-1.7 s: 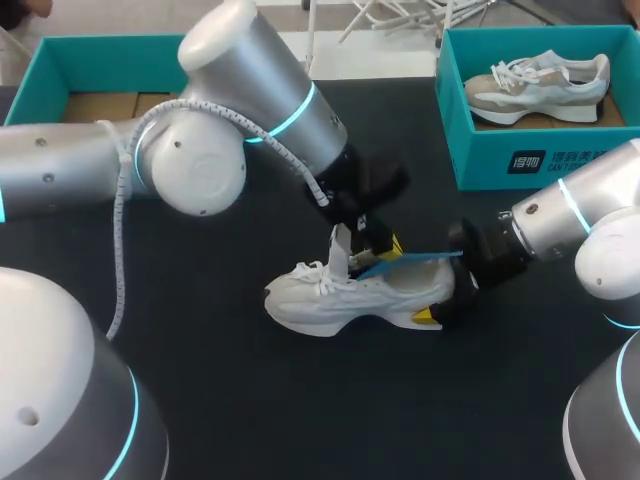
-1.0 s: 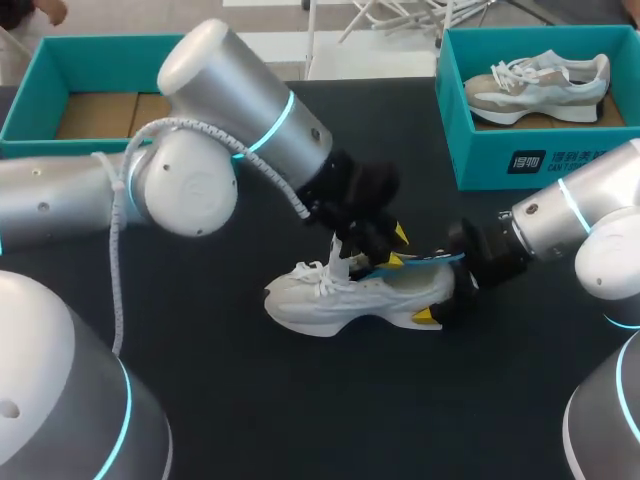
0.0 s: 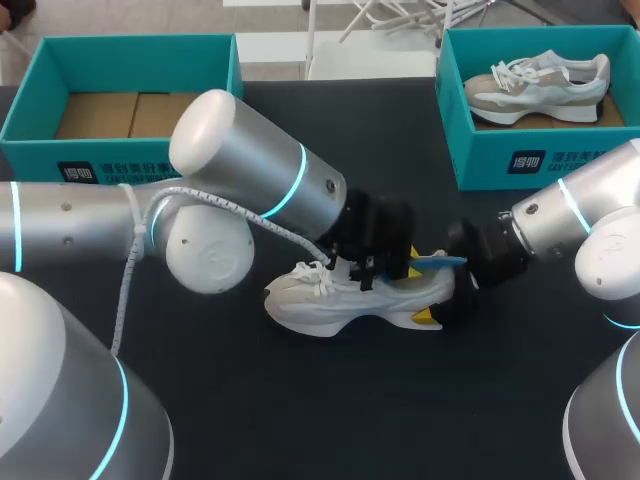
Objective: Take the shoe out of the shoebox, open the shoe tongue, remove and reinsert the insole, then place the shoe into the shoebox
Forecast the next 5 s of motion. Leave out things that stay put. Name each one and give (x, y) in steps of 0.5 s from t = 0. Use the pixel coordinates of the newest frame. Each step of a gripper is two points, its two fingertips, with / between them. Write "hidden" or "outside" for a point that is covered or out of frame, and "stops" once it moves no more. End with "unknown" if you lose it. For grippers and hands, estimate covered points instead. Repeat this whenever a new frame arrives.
blue and black insole: (392, 270) (396, 248) (404, 205) (397, 163) (387, 168) (363, 133) (360, 120) (369, 150) (372, 170) stops
robot's left gripper: (416, 268)/(415, 279) (423, 262)/(423, 265) (428, 198)/(429, 200) (420, 133)/(421, 134) (408, 137)/(408, 138) (377, 80)/(377, 79) (363, 49)/(363, 47) (377, 78)/(376, 75) (381, 98)/(381, 95) stops

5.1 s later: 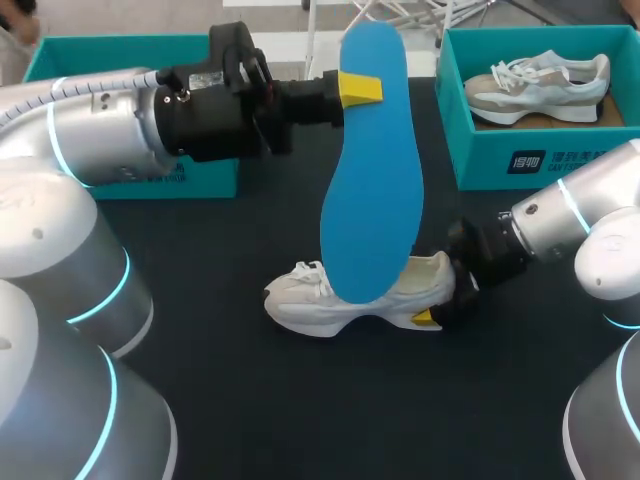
robot's right gripper: (414, 325)/(406, 285) (414, 325)/(406, 285) (418, 324)/(412, 284) (429, 318)/(423, 278) (430, 309)/(429, 266) (429, 311)/(429, 265) (426, 297)/(425, 249) (417, 294)/(420, 250) (403, 281)/(406, 236) (388, 282)/(388, 265) (394, 287)/(395, 286)

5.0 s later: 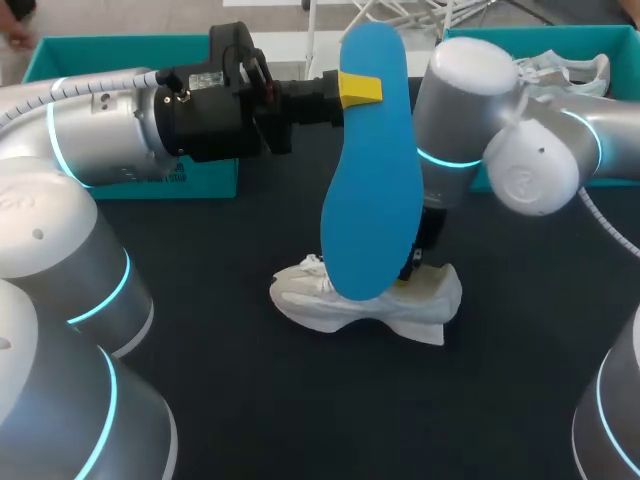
white sneaker: (368, 293) (374, 281) (372, 270) (362, 272) (361, 281) (359, 289) stops
robot's right gripper: (394, 287)/(395, 286) (405, 283)/(406, 283) (403, 275)/(404, 275) (388, 288)/(389, 288) (384, 306)/(385, 306) (379, 309)/(385, 309) (370, 297)/(411, 301) (382, 278)/(422, 285) (390, 242)/(417, 262) (394, 218)/(412, 247) (394, 185)/(398, 222)

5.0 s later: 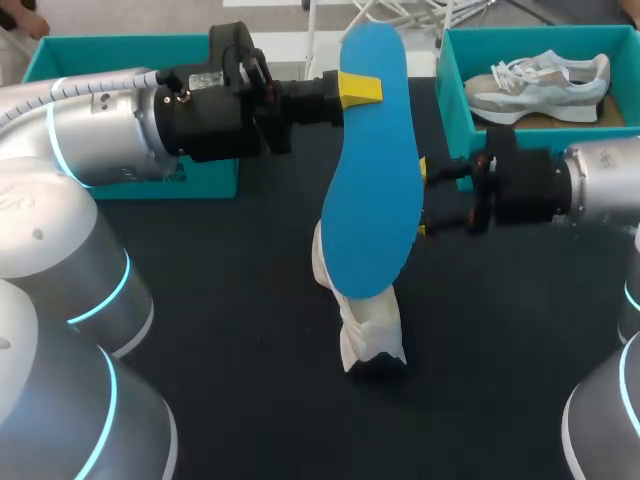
blue and black insole: (372, 170) (364, 166) (356, 162) (332, 155) (297, 143) (291, 137) (286, 160) (282, 183) (277, 206) (284, 221) (310, 234)
robot's left gripper: (381, 98)/(381, 95) (381, 98)/(381, 95) (383, 100)/(382, 98) (339, 120)/(338, 120) (298, 127)/(297, 129) (293, 133)/(292, 137) (270, 186)/(270, 190) (270, 229)/(270, 232) (270, 235)/(271, 237) (280, 250)/(280, 251) (315, 265)/(315, 267)
robot's right gripper: (394, 185)/(398, 222) (391, 185)/(398, 222) (391, 185)/(398, 222) (391, 185)/(398, 222) (392, 185)/(398, 222) (391, 185)/(398, 222) (391, 185)/(398, 222) (391, 185)/(398, 222) (391, 184)/(398, 222) (382, 182)/(390, 219) (354, 191)/(362, 229)

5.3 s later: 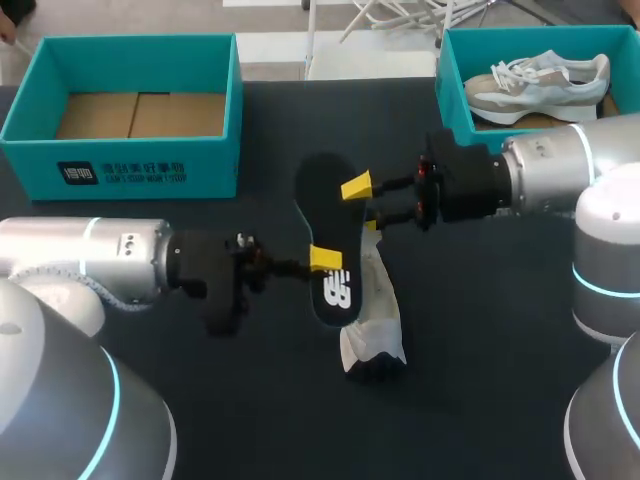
blue and black insole: (331, 236) (341, 237) (352, 238) (355, 240) (352, 243) stops
robot's left gripper: (338, 266)/(338, 268) (353, 266)/(353, 267) (330, 247)/(329, 260) (326, 214)/(309, 247) (329, 213)/(308, 251) (353, 197)/(311, 239) (366, 198)/(311, 232) (372, 201)/(310, 227) (378, 212)/(312, 224) (390, 212)/(324, 221) (387, 203)/(320, 217)
robot's right gripper: (343, 200)/(347, 223) (337, 210)/(338, 212) (345, 214)/(345, 216) (348, 225)/(349, 227) (345, 225)/(346, 227) (345, 228)/(345, 230) stops

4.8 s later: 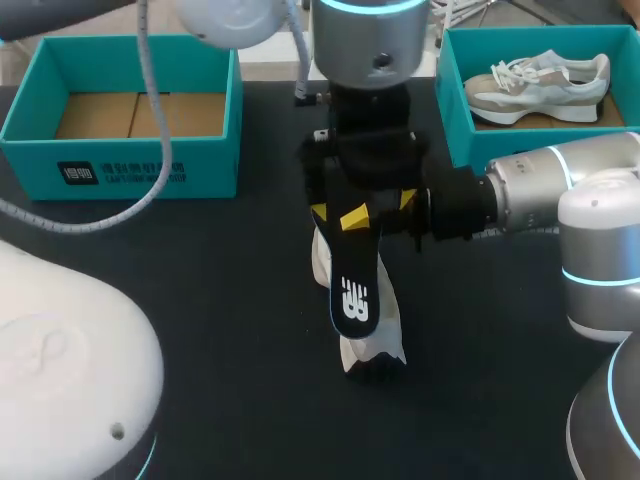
blue and black insole: (350, 247) (353, 246) (357, 246) (360, 243) (358, 242) (360, 244) (357, 238) (345, 233) (333, 234) (324, 237) (315, 240)
robot's left gripper: (394, 207)/(327, 219) (376, 196)/(308, 215) (345, 188)/(284, 217) (334, 175)/(284, 214) (320, 169)/(284, 215) (305, 164)/(292, 213) (299, 174)/(294, 220) (305, 179)/(306, 217) (325, 182)/(326, 199) (337, 190)/(337, 200) (329, 192)/(329, 195)
robot's right gripper: (341, 232)/(341, 234) (345, 229)/(346, 231) (350, 229)/(350, 230) (353, 224)/(354, 226) (352, 224)/(352, 226) (353, 226)/(354, 227) (352, 222)/(353, 224) (340, 214)/(341, 216) (327, 213)/(328, 215) (323, 213)/(323, 214) (333, 213)/(336, 232)

